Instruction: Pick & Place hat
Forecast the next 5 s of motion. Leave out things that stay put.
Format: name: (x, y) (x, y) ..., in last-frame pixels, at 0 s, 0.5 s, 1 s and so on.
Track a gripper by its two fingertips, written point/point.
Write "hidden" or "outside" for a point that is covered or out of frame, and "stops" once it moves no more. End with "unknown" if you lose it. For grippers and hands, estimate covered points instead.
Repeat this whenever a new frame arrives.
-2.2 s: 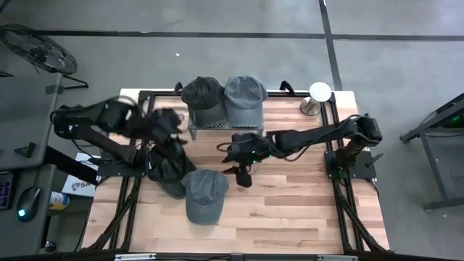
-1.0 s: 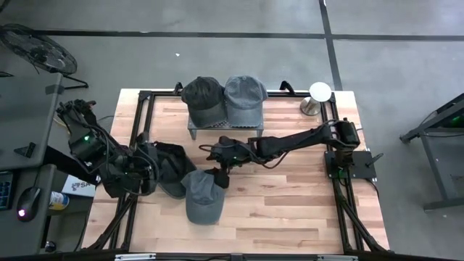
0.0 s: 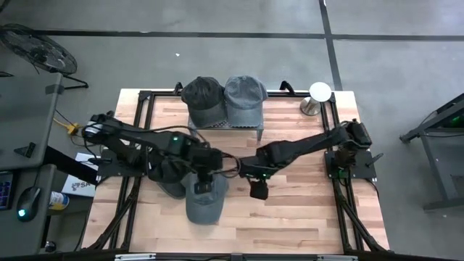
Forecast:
blue-gray baseball cap: (205, 196) (205, 196) (205, 196) (205, 196) (205, 196) (205, 198) (204, 199) (206, 200) (219, 189) (228, 176) (237, 175)
robot's left gripper: (213, 170)/(213, 181) (207, 168)/(206, 184) (207, 165)/(206, 178) (209, 164)/(207, 177) (205, 167)/(203, 180) (206, 172)/(205, 182) (206, 175)/(206, 180) (205, 182)/(205, 182) (216, 174)/(216, 174) (227, 169)/(227, 169) (235, 169)/(235, 169)
robot's right gripper: (255, 187)/(257, 175) (275, 187)/(279, 176) (284, 193)/(288, 182) (284, 193)/(288, 182) (284, 193)/(288, 182) (284, 193)/(288, 182) (284, 193)/(288, 182) (284, 193)/(288, 182) (283, 194)/(288, 183) (273, 198)/(276, 187) (261, 191)/(263, 179)

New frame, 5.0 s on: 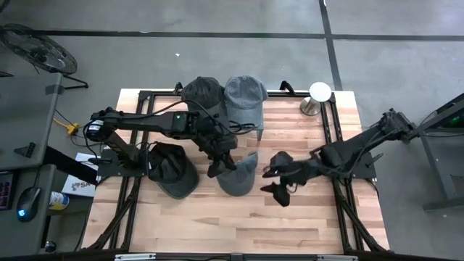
blue-gray baseball cap: (237, 175) (238, 176) (238, 177) (238, 176) (238, 176) (237, 177) (237, 177) (238, 174) (240, 168) (242, 162) (246, 135)
robot's left gripper: (235, 169)/(235, 169) (238, 169)/(238, 169) (238, 170)/(238, 170) (238, 170)/(238, 170) (238, 170)/(238, 170) (237, 171)/(237, 171) (238, 171)/(238, 171) (238, 169)/(238, 172) (235, 161)/(234, 168) (223, 133)/(225, 142) (216, 123)/(219, 131)
robot's right gripper: (261, 191)/(263, 179) (257, 166)/(257, 152) (250, 170)/(246, 156) (244, 171)/(240, 157) (243, 174)/(240, 162) (242, 171)/(240, 165) (240, 171)/(240, 170) (240, 171)/(240, 170) (244, 170)/(244, 169) (252, 152)/(252, 151) (259, 125)/(259, 125)

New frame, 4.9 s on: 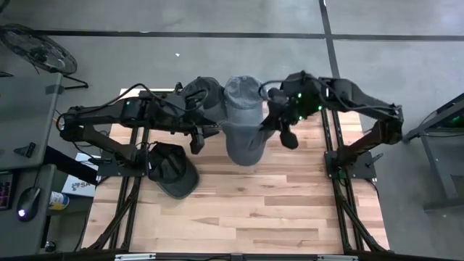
blue-gray baseball cap: (246, 141) (246, 109) (242, 96) (244, 96) (245, 97) (245, 99) (244, 101) (244, 101) (243, 99) (242, 103) (241, 104)
robot's left gripper: (217, 123)/(219, 132) (213, 121)/(216, 129) (205, 121)/(208, 130) (201, 121)/(204, 130) (201, 119)/(204, 128) stops
robot's right gripper: (258, 131)/(258, 130) (260, 99)/(260, 98) (251, 85)/(251, 85) (250, 81)/(250, 80) (254, 78)/(254, 77) (252, 82)/(252, 82) (249, 84)/(249, 83) (248, 81)/(248, 80) (246, 76)/(246, 75) (243, 85)/(243, 83) (240, 87)/(240, 84)

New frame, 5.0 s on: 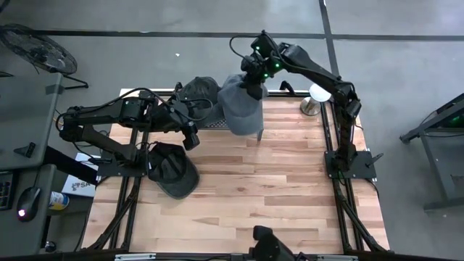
robot's left gripper: (201, 116)/(204, 125) (201, 117)/(204, 125) (201, 117)/(204, 125) (201, 117)/(204, 125) (201, 117)/(204, 126) (201, 117)/(204, 126) (201, 118)/(205, 126) (199, 118)/(203, 127) (190, 120)/(194, 129) (175, 125)/(179, 133) (170, 139)/(174, 145)
robot's right gripper: (240, 87)/(240, 84) (240, 84)/(240, 82) (240, 85)/(240, 81) (239, 87)/(241, 79) (239, 85)/(241, 77) (245, 77)/(247, 69) (248, 77)/(250, 68) (244, 86)/(245, 77) (239, 100)/(241, 90) (228, 133)/(230, 124) (219, 151)/(222, 143)

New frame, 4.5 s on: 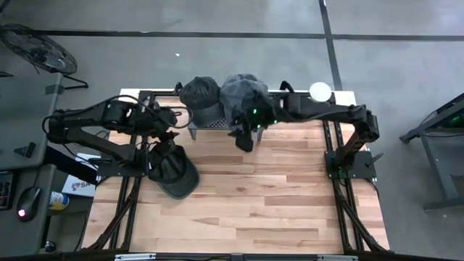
robot's left gripper: (175, 125)/(179, 133) (170, 139)/(174, 145) (176, 137)/(179, 143) (177, 137)/(179, 144) (177, 138)/(179, 146) stops
robot's right gripper: (228, 133)/(230, 124) (219, 151)/(222, 143) (217, 165)/(220, 158) (207, 169)/(212, 165) (193, 175)/(198, 171) (194, 172)/(201, 168) (193, 174)/(200, 171) (194, 176)/(200, 173) (193, 176)/(197, 174) (192, 176)/(193, 176) (192, 175)/(192, 175)

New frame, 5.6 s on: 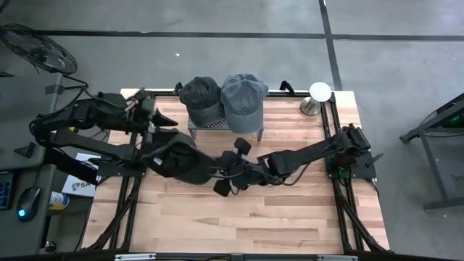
black baseball cap: (176, 157) (189, 145) (202, 134) (212, 123) (211, 116) (196, 121) (178, 120) (169, 122) (163, 134) (158, 142) (155, 146)
robot's left gripper: (178, 125)/(179, 132) (176, 111)/(176, 117) (176, 96)/(176, 98) (181, 97)/(182, 97) (185, 109)/(186, 113) (169, 124)/(164, 133) (149, 119)/(143, 131) (137, 93)/(138, 104) (130, 80)/(134, 91) (139, 115)/(136, 126) (148, 129)/(143, 139)
robot's right gripper: (212, 161)/(212, 160) (224, 135)/(224, 135) (236, 126)/(236, 126) (237, 131)/(237, 130) (240, 125)/(240, 125) (235, 128)/(235, 127) (222, 125)/(222, 125) (212, 127)/(212, 127) (209, 135)/(209, 134) (204, 142)/(205, 142) (202, 142)/(202, 141)

